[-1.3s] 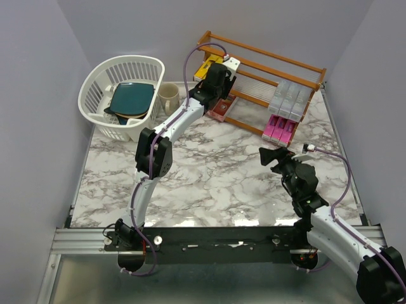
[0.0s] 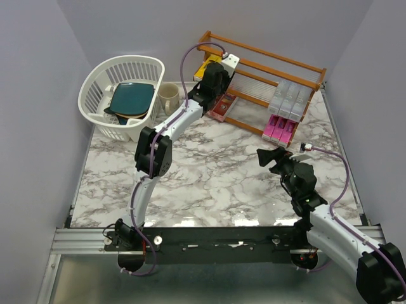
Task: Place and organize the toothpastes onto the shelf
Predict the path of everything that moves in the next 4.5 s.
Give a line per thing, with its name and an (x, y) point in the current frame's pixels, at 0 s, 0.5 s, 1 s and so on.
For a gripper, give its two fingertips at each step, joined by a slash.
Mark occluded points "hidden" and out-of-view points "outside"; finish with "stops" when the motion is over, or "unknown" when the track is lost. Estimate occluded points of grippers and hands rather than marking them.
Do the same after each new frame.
robot's left gripper: (217, 76)/(224, 79) (213, 78)/(223, 84) (211, 78)/(222, 84) (208, 70)/(224, 77) (221, 77)/(232, 81) (226, 81)/(237, 85) (221, 81)/(233, 84) (221, 83)/(236, 88) (195, 63)/(219, 66) (128, 129)/(152, 124)
robot's right gripper: (259, 149)/(274, 154) (258, 150)/(273, 155) (257, 149)/(271, 154) (256, 148)/(271, 153) (256, 148)/(271, 153) (256, 149)/(270, 153) (255, 149)/(270, 154) (256, 148)/(271, 152) (273, 139)/(289, 142) (309, 152)/(329, 157)

